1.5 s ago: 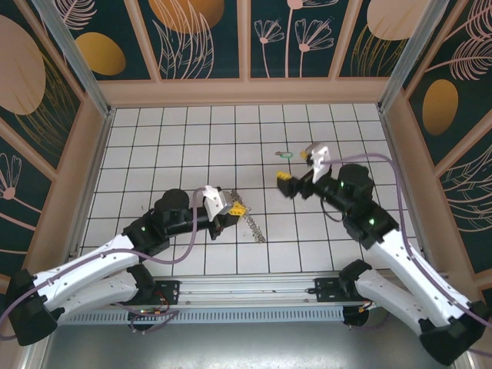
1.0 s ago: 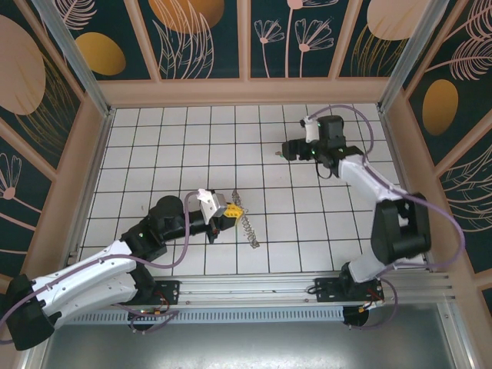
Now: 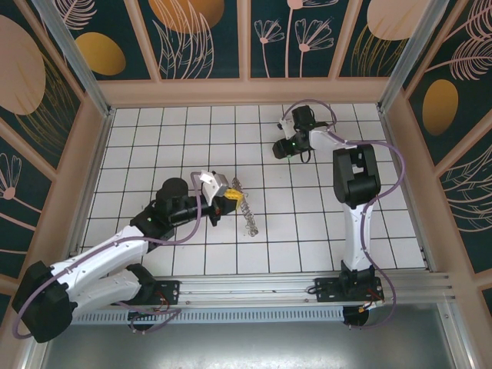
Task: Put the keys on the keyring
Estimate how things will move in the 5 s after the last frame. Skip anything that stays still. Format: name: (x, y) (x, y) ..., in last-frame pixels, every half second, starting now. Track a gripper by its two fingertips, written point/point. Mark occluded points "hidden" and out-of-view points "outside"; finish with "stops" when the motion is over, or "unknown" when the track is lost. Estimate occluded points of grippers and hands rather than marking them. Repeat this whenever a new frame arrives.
metal keyring holder with small rings: (245, 208) (244, 207) (244, 206) (243, 204) (237, 203) (237, 211) (238, 216) (238, 215) (238, 213) (238, 216) (239, 220)
key with green tag: (284, 155) (281, 166) (278, 178) (274, 190) (276, 209) (276, 209) (276, 209) (274, 208) (272, 206) (265, 209) (258, 214)
robot's left gripper: (242, 196)/(242, 196) (244, 194)/(244, 194) (244, 194)/(244, 194) (240, 193)/(240, 193) (234, 194)/(234, 194) (233, 201)/(233, 201) (235, 204)/(235, 204) (235, 204)/(235, 204) (234, 204)/(234, 204) (233, 206)/(233, 206) (236, 209)/(236, 209)
robot's right gripper: (277, 153)/(289, 149) (276, 154)/(284, 151) (277, 159)/(282, 157) (270, 185)/(274, 183) (268, 200)/(277, 195) (267, 201)/(276, 196) (270, 204)/(274, 202) (272, 203)/(272, 203) (272, 201)/(272, 201) (263, 198)/(263, 198) (262, 204)/(262, 204)

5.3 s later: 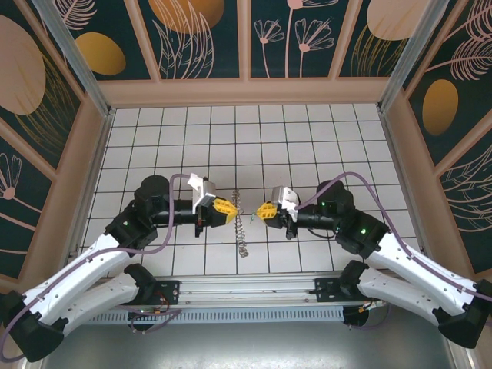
robot's right gripper: (258, 213)/(258, 213) (256, 219)/(256, 219) stops

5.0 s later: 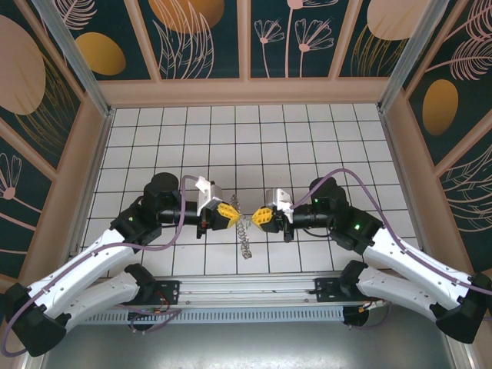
metal keyring holder with small rings: (241, 226) (241, 226) (235, 212) (234, 214) (232, 213) (230, 210) (229, 209) (230, 210) (231, 212) (232, 215) (238, 224)
key with green tag: (248, 220) (248, 220) (262, 216) (262, 228) (259, 222) (257, 219) (256, 217) (255, 216) (255, 217) (255, 217) (251, 219)
robot's left gripper: (238, 216)/(238, 216) (238, 216)/(238, 216) (233, 205)/(233, 205) (229, 202)/(229, 202) (227, 199)/(227, 199) (226, 200)/(226, 200) (226, 200)/(226, 200) (227, 200)/(227, 200) (227, 200)/(227, 200) (228, 205)/(228, 205) (233, 213)/(233, 213)
robot's right gripper: (253, 220)/(253, 220) (252, 218)/(252, 218) (266, 215)/(266, 215) (265, 225)/(265, 225) (264, 225)/(264, 225) (263, 222)/(263, 222) (261, 222)/(263, 221) (261, 222)/(262, 221) (261, 217)/(261, 217) (256, 212)/(256, 212) (254, 217)/(254, 217)

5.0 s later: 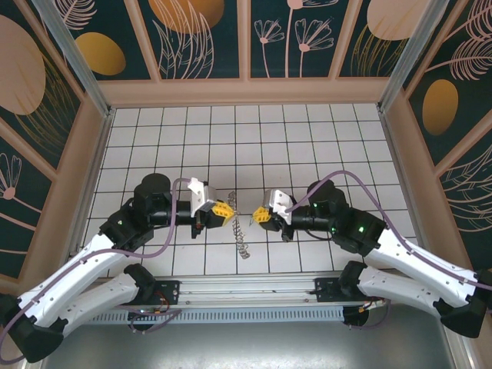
key with green tag: (251, 219) (245, 221) (244, 220) (243, 218) (242, 217) (243, 217) (242, 217) (243, 217) (243, 217) (246, 217) (261, 215)
robot's right gripper: (254, 217)/(254, 217) (248, 221)/(248, 221) (246, 219)/(246, 219) (247, 216)/(247, 216) (246, 214)/(246, 214) (246, 213)/(246, 213) (246, 213)/(246, 213) (246, 214)/(246, 214) (246, 214)/(246, 214) (246, 215)/(246, 215) (263, 212)/(263, 212)

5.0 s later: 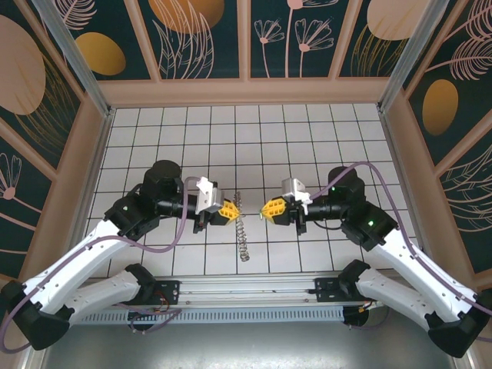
key with green tag: (261, 215) (255, 219) (249, 220) (247, 220) stops
robot's right gripper: (263, 213)/(263, 213) (258, 216)/(258, 216) (252, 220)/(252, 220) (250, 218)/(250, 218) (249, 217)/(249, 217) stops

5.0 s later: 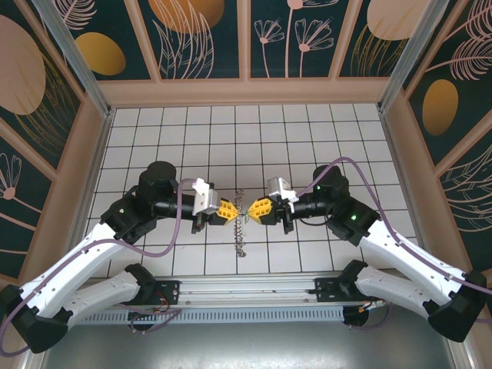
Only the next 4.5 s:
metal keyring holder with small rings: (239, 223) (238, 224) (238, 224) (238, 224) (238, 224) (238, 224) (238, 224) (235, 223) (231, 224) (227, 226)
key with green tag: (246, 217) (246, 219) (246, 219) (245, 219) (245, 219) (244, 220) (243, 220) (241, 219) (237, 219) (233, 218)
robot's right gripper: (249, 214)/(249, 214) (249, 216)/(249, 216) (249, 216)/(249, 216) (248, 217)/(248, 217) (248, 217)/(248, 217) (248, 218)/(248, 218) (247, 218)/(247, 218) (246, 217)/(246, 217) (245, 217)/(245, 217) (239, 223)/(239, 223)

